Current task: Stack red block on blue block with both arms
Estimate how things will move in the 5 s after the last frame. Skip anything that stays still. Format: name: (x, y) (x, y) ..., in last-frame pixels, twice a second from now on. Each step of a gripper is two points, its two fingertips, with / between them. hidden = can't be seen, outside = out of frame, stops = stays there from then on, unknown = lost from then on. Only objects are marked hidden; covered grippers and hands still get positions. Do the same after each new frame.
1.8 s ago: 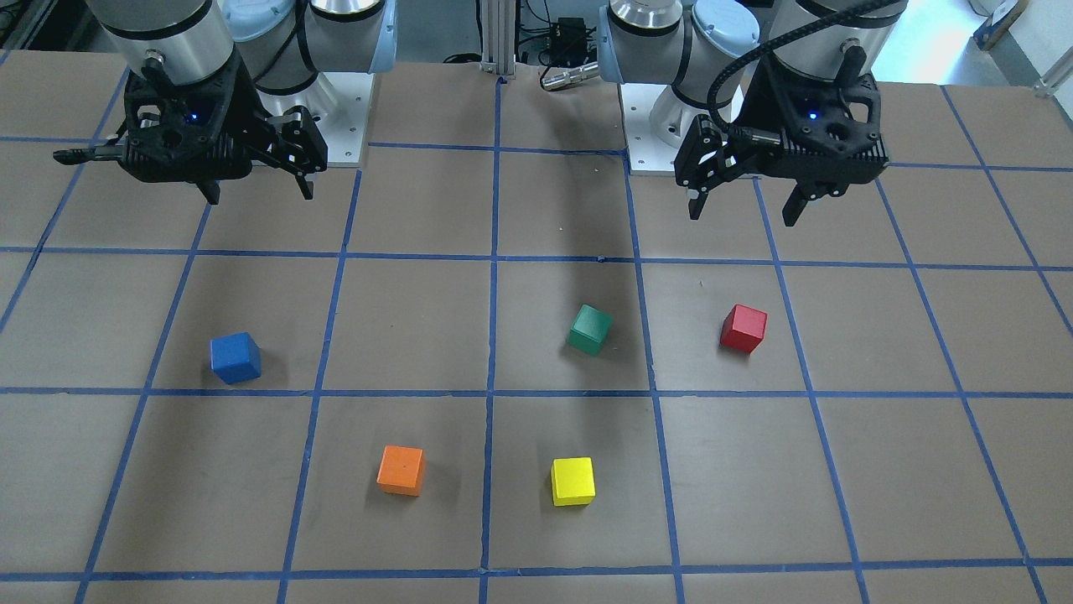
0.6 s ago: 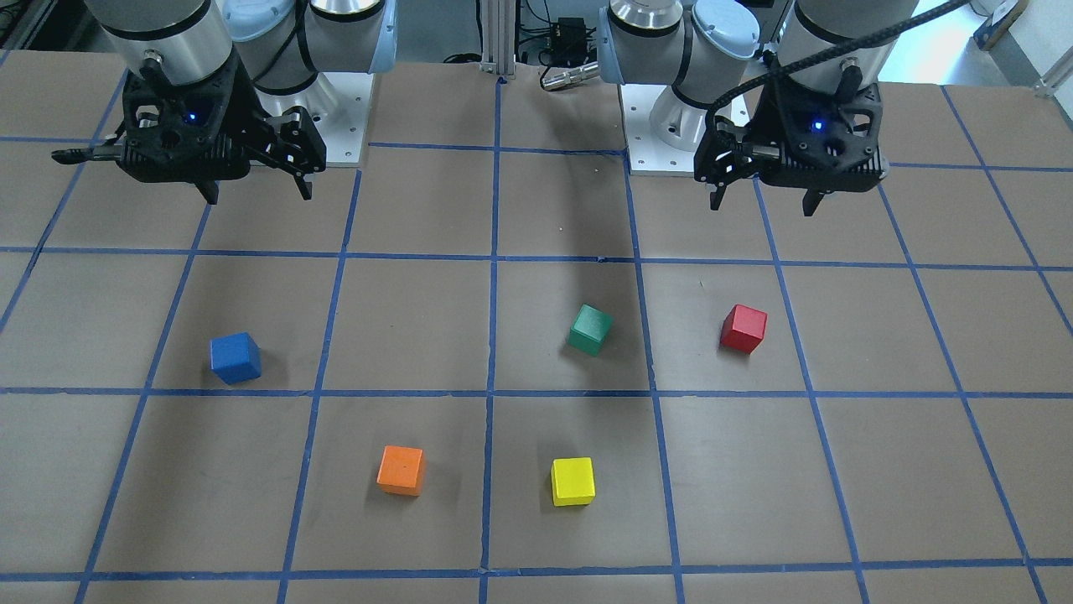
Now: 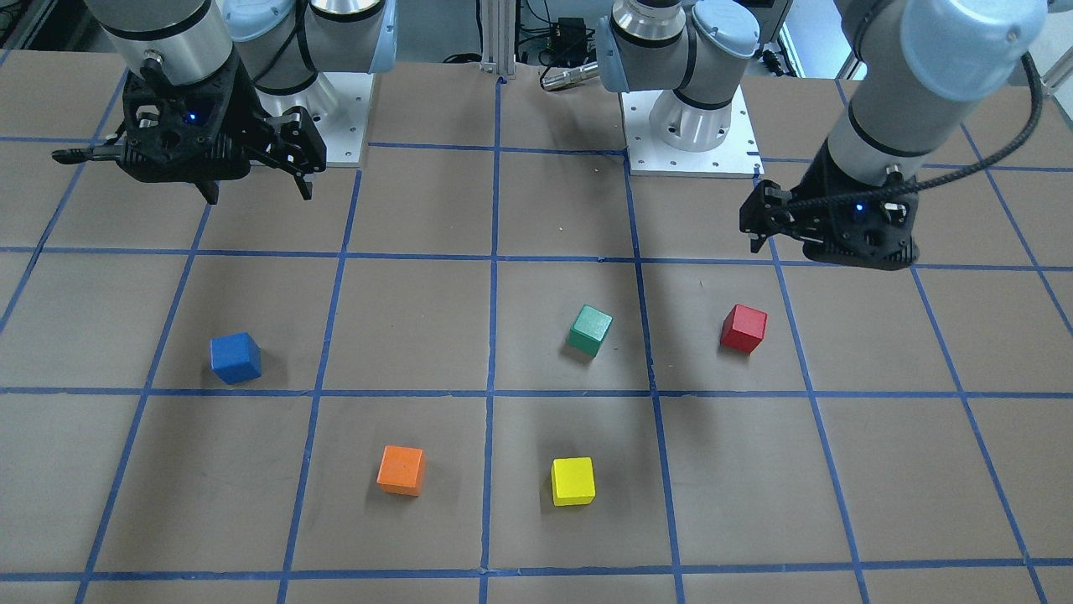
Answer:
red block: (743, 329) (743, 329) (743, 329) (743, 329) (735, 334) (716, 346) (616, 360) (555, 361) (502, 362) (488, 362) (488, 362)
robot's left gripper: (840, 266)/(765, 257) (815, 324)/(751, 309) (782, 329)/(725, 315) (775, 330)/(721, 317) (761, 332)/(728, 324) (748, 346)/(712, 340) (634, 355)/(595, 350) (530, 352)/(493, 345) (510, 358)/(476, 351) (526, 365)/(465, 353) (612, 359)/(544, 339)
robot's right gripper: (307, 196)/(222, 200) (307, 196)/(222, 200) (307, 195)/(221, 200) (307, 195)/(221, 200) (307, 195)/(221, 199) (307, 195)/(222, 200) (306, 196)/(220, 200) (305, 197)/(219, 201) (297, 201)/(211, 204) (282, 205)/(196, 206) (294, 230)/(212, 232)

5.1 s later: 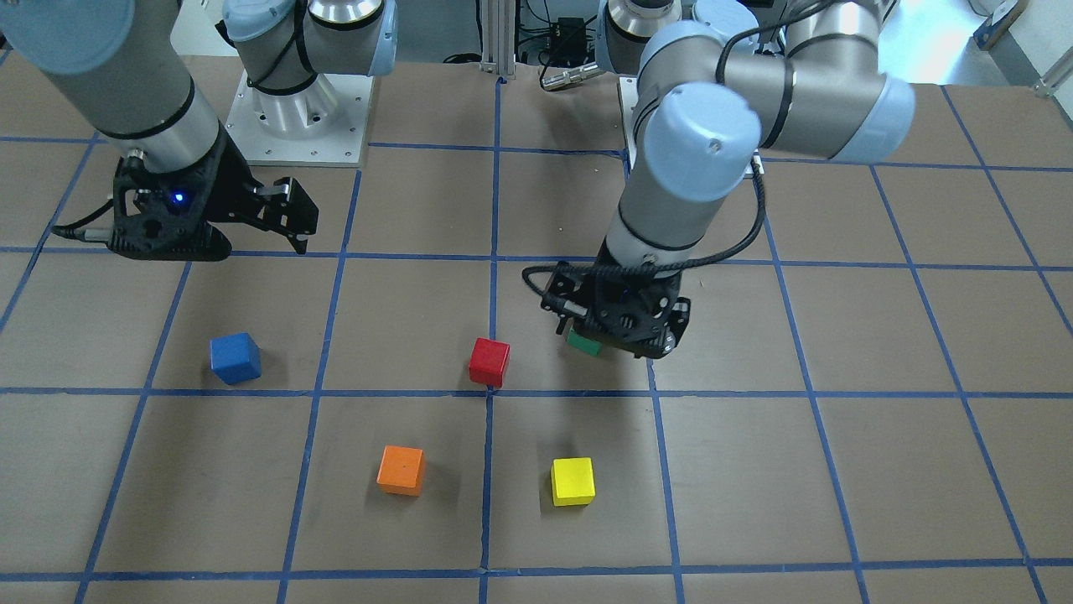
red block: (488, 362) (488, 362) (488, 362) (488, 362) (488, 362) (488, 362) (488, 362) (488, 362) (438, 350) (380, 336) (314, 325)
robot's left gripper: (634, 350)/(563, 329) (739, 261)/(662, 242) (779, 213)/(697, 200) (786, 210)/(703, 197) stops
robot's right gripper: (300, 242)/(219, 242) (383, 301)/(308, 296) (454, 331)/(384, 325) (500, 354)/(435, 351) (511, 367)/(449, 361) (512, 369)/(454, 362) (516, 367)/(461, 359) (508, 365)/(474, 359) (495, 354)/(460, 349) (399, 339)/(359, 331) (304, 319)/(260, 319)

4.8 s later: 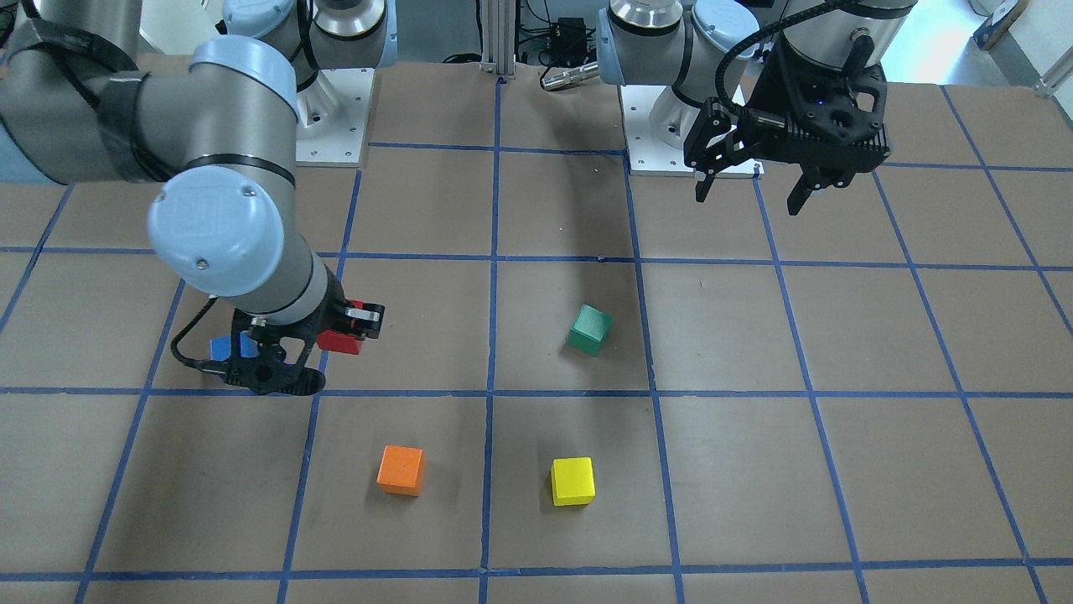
red block: (342, 327) (265, 320) (224, 328) (213, 339) stops
robot's right gripper: (335, 325)/(291, 321) (246, 319)/(203, 325) (232, 332)/(192, 343) (238, 333)/(200, 343) (234, 342)/(196, 352) (236, 344)/(197, 355) (238, 342)/(200, 352) (240, 341)/(201, 351) (246, 337)/(182, 353) (219, 326)/(146, 342) (195, 260)/(106, 266)

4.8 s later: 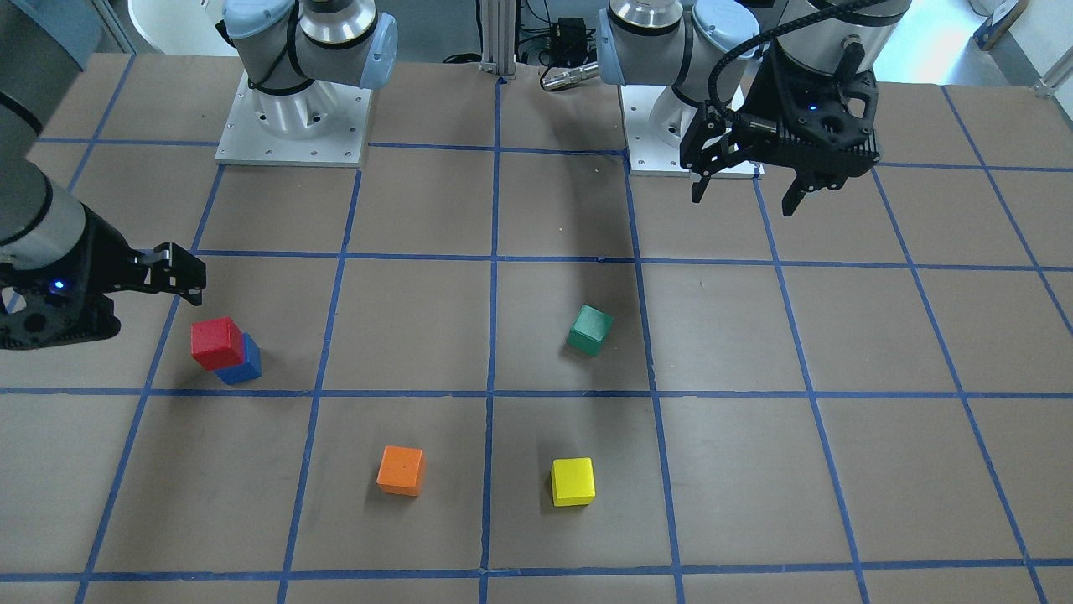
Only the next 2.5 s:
robot's right gripper: (195, 290)/(112, 299) (231, 236)/(141, 241) (246, 245)/(160, 248) (258, 215)/(169, 213) (278, 212)/(193, 199) (281, 211)/(196, 198)

